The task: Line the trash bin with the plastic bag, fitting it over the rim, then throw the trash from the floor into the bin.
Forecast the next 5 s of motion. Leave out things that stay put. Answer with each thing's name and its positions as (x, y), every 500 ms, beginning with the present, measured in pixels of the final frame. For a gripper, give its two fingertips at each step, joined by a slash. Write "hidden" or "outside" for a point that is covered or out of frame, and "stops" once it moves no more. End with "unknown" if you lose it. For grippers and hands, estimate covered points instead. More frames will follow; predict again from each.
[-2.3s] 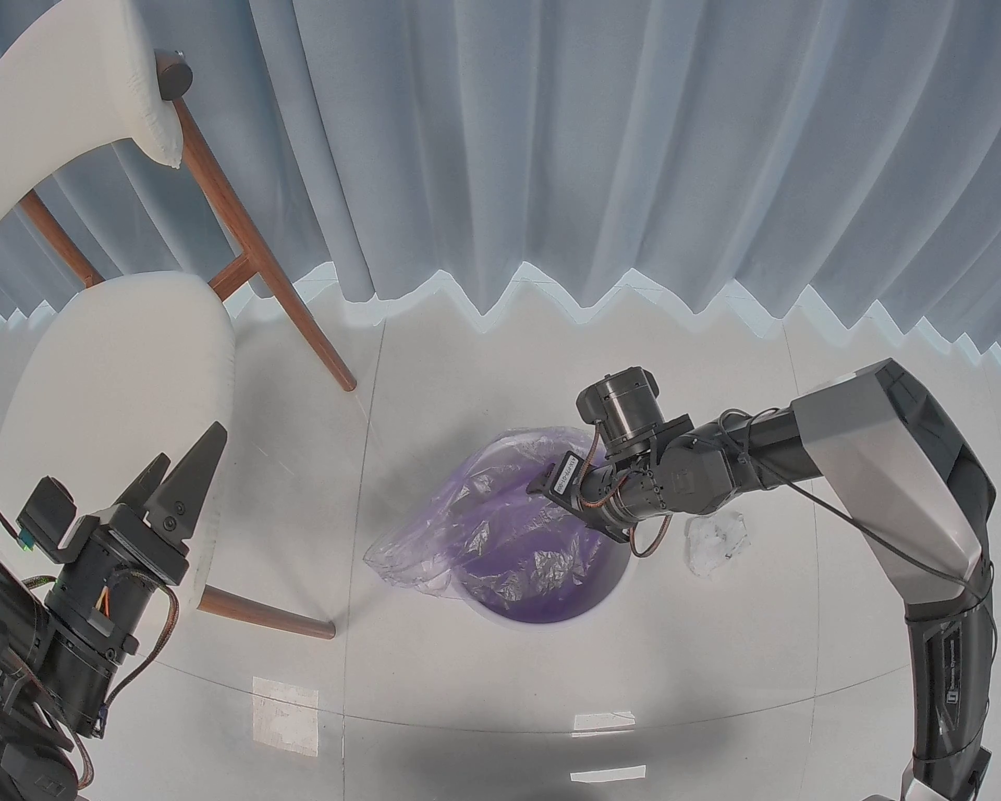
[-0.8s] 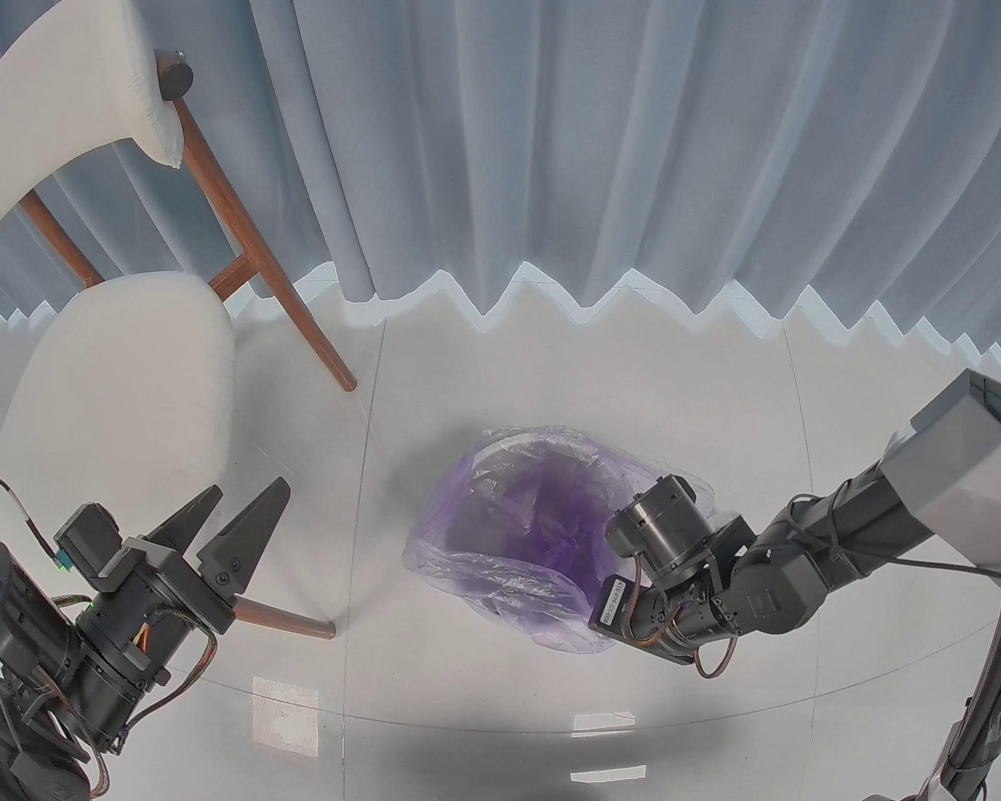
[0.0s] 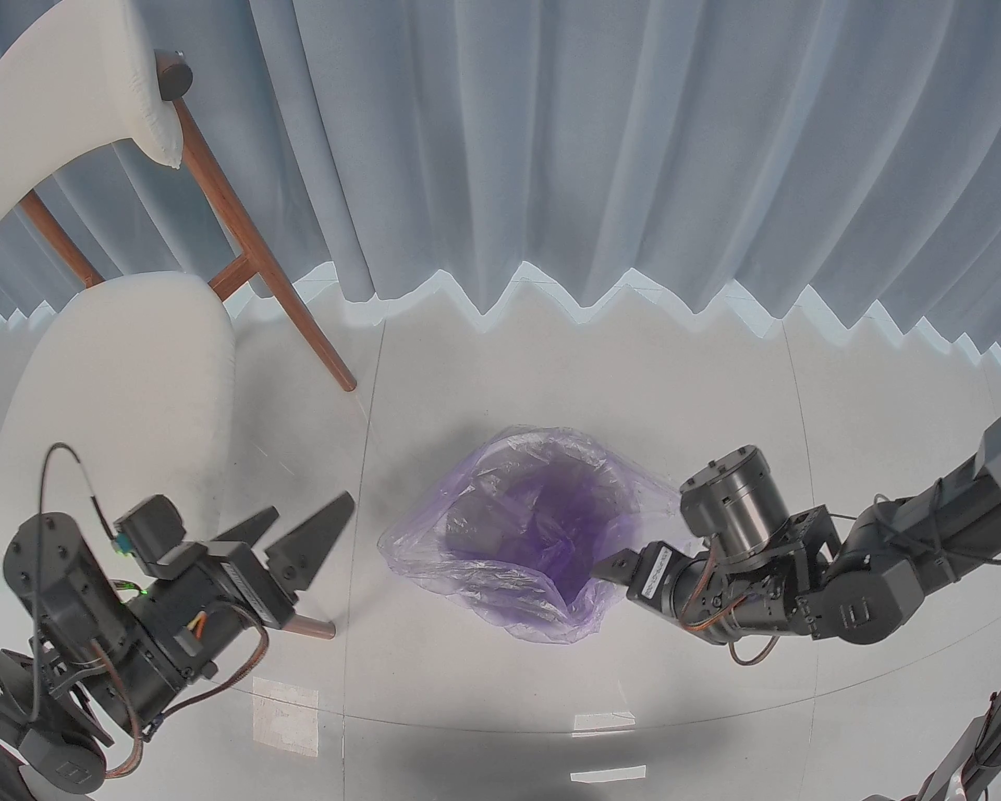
purple plastic bag: (533, 532) (536, 531) (538, 530) (540, 529) (538, 543) (536, 557) (541, 557) (538, 554) (535, 539) (533, 521) (530, 515)
round white trash bin: (540, 533) (540, 533) (540, 533) (540, 533) (543, 534) (546, 535) (549, 533) (549, 530) (544, 522) (537, 512) (532, 504)
robot's left gripper: (274, 511)/(346, 502) (361, 575)/(443, 546) (411, 586)/(486, 548) (429, 580)/(460, 564) (415, 621)/(418, 620) (386, 656)/(390, 656) (406, 661)/(410, 662) (414, 661)/(417, 662) (402, 628)/(405, 629) (401, 611)/(404, 612) (381, 605)/(397, 607)
robot's right gripper: (597, 577)/(672, 618) (666, 507)/(727, 556) (657, 496)/(715, 542) (670, 529)/(677, 535) (687, 555)/(690, 557) (710, 568)/(714, 570) (694, 567)/(698, 568) (676, 558)/(680, 558) (665, 544)/(668, 545) (663, 531)/(667, 532) (653, 524)/(687, 530)

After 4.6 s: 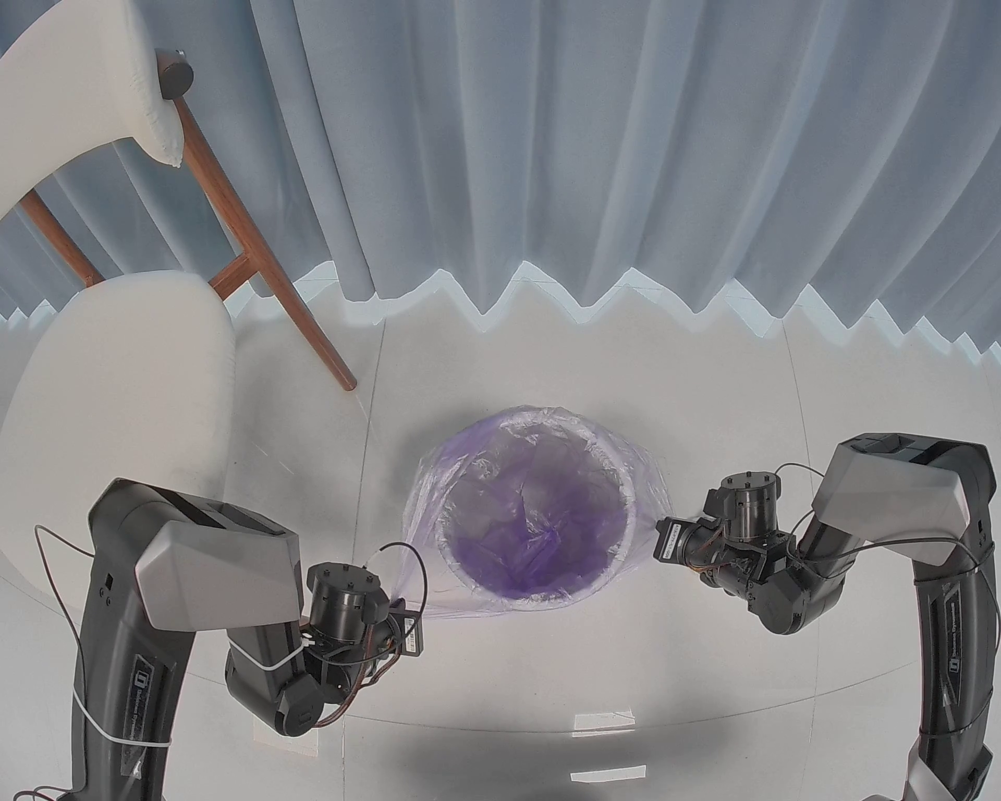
purple plastic bag: (533, 515) (529, 515) (524, 515) (522, 532) (523, 553) (524, 555) (524, 555) (526, 541) (529, 523) (532, 505) (533, 516)
round white trash bin: (535, 510) (532, 503) (528, 496) (528, 509) (530, 531) (530, 533) (530, 533) (533, 531) (536, 527) stops
crumpled white paper: hidden hidden (716, 541) (717, 554) (719, 569) stops
robot's left gripper: (396, 603)/(399, 604) (368, 600)/(411, 605) (335, 554)/(414, 559) (293, 484)/(381, 502) (337, 446)/(428, 443) (404, 445)/(501, 468) (402, 455)/(482, 482) (410, 469)/(485, 495) (420, 464)/(425, 465) (413, 431)/(417, 432) (401, 479)/(405, 479)
robot's right gripper: (663, 527)/(666, 527) (651, 525)/(702, 534) (690, 499)/(742, 515) (756, 478)/(806, 503) (823, 456)/(868, 485) (845, 464)/(888, 492) (855, 441)/(894, 472) (855, 434)/(894, 466) (854, 434)/(894, 467) (856, 437)/(896, 470) (856, 446)/(897, 478)

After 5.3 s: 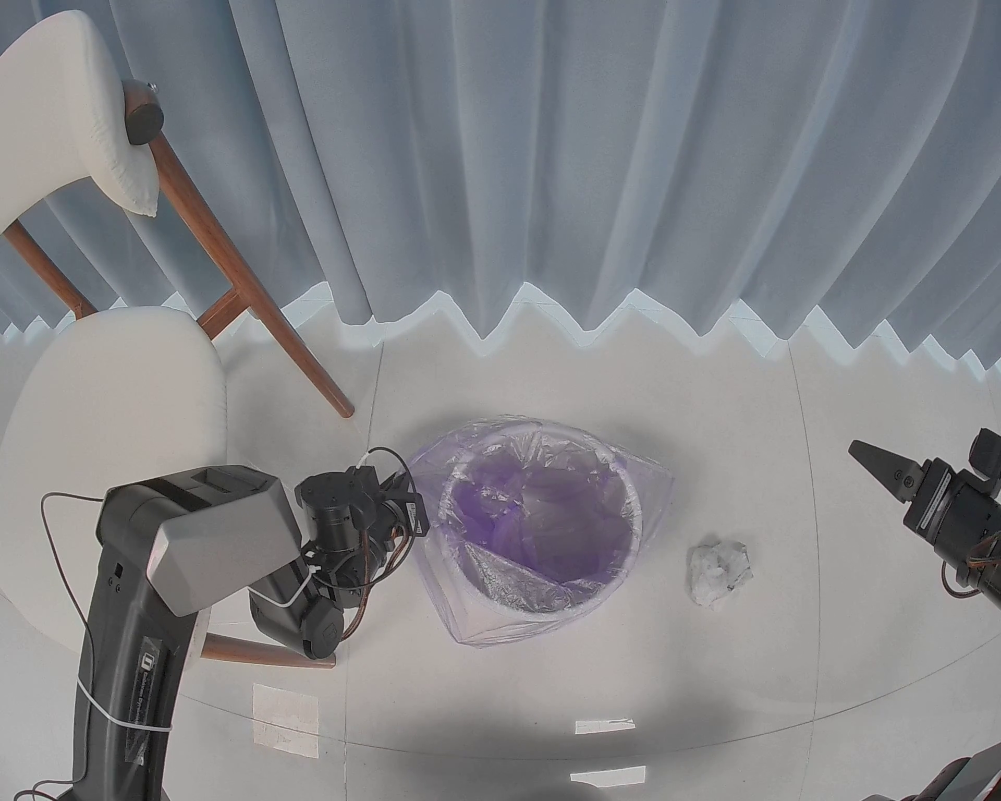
robot's left gripper: (402, 475)/(406, 475) (380, 498)/(441, 499) (350, 521)/(421, 520) (363, 551)/(435, 559) (371, 568)/(439, 581) (353, 523)/(428, 532) (260, 390)/(345, 390) (181, 455)/(258, 478) (154, 352)/(228, 353) (156, 330)/(234, 328) (152, 341)/(227, 333)
robot's right gripper: (855, 452)/(896, 482) (856, 453)/(897, 484) (855, 457)/(896, 487) (855, 458)/(897, 488) (853, 470)/(895, 498) (855, 482)/(898, 511) (806, 501)/(855, 525) (762, 531)/(812, 547) (736, 564)/(785, 575) (728, 551)/(775, 563) (721, 541)/(768, 555)

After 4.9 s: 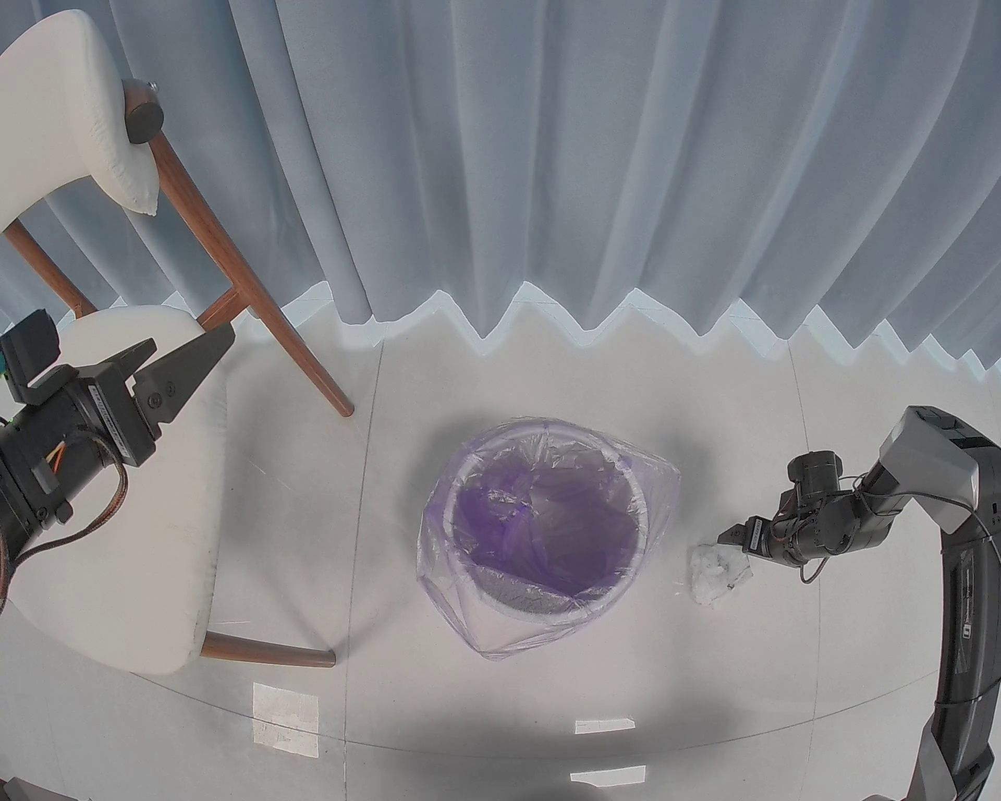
purple plastic bag: (541, 533) (541, 507) (541, 506) (541, 504) (541, 503) (541, 503) (541, 502) stops
round white trash bin: (546, 524) (544, 494) stops
crumpled white paper: (720, 571) (718, 551) (724, 551) (730, 551) (715, 527) (686, 487) (657, 448) (614, 447) (576, 466) (562, 487) (555, 497)
robot's left gripper: (153, 344)/(227, 333) (150, 342)/(226, 335) (153, 346)/(229, 341) (146, 343)/(222, 336) (130, 332)/(205, 323) (101, 315)/(173, 303) (87, 304)/(158, 289) (83, 311)/(154, 296) (85, 319)/(155, 306) (86, 329)/(157, 317) (80, 327)/(149, 316)
robot's right gripper: (723, 543)/(770, 557) (719, 538)/(765, 553) (716, 530)/(755, 542) (738, 541)/(741, 542) (784, 519)/(787, 520) (816, 416)/(819, 417) (722, 415)/(726, 414) (643, 435)/(647, 434) (605, 464)/(610, 463) (590, 475)/(596, 473) (570, 448)/(630, 433)

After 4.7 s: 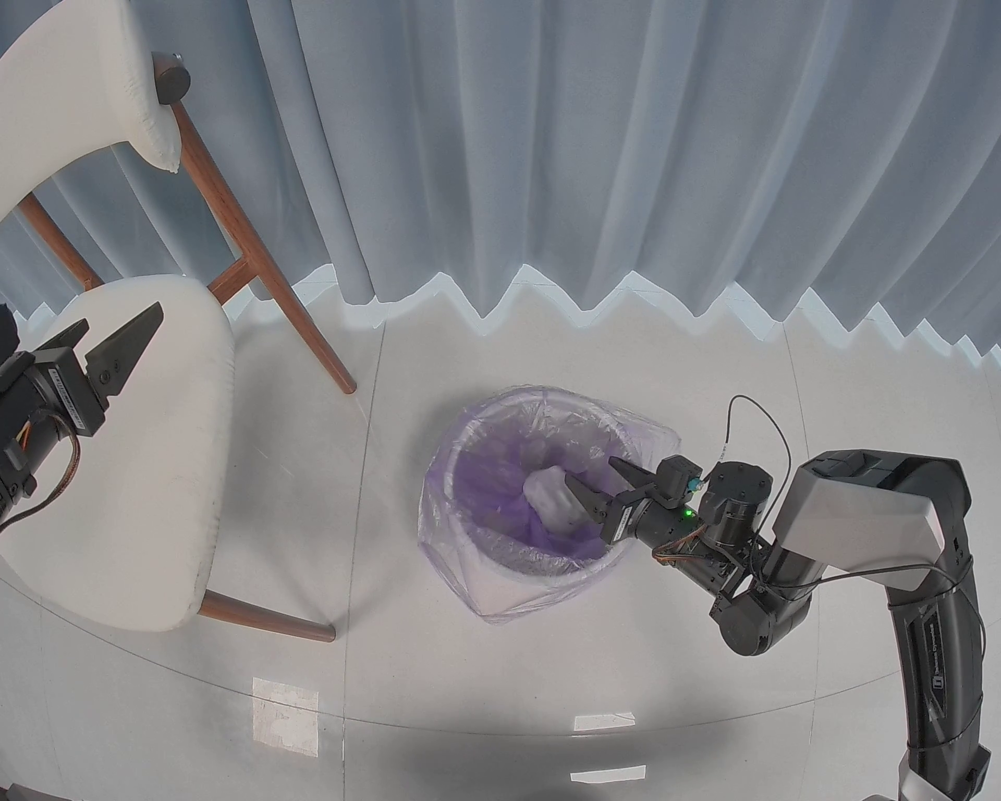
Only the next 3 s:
robot's left gripper: (86, 323)/(156, 311) (68, 327)/(136, 314) (20, 354)/(79, 343) outside/(49, 404) (28, 578)/(92, 619) (37, 665)/(107, 696) (4, 664)/(67, 675)
robot's right gripper: (571, 478)/(612, 465) (602, 405)/(663, 394) (787, 327)/(838, 331) (916, 355)/(955, 358) (957, 601)/outside (939, 670)/(993, 636) (943, 670)/(996, 636)

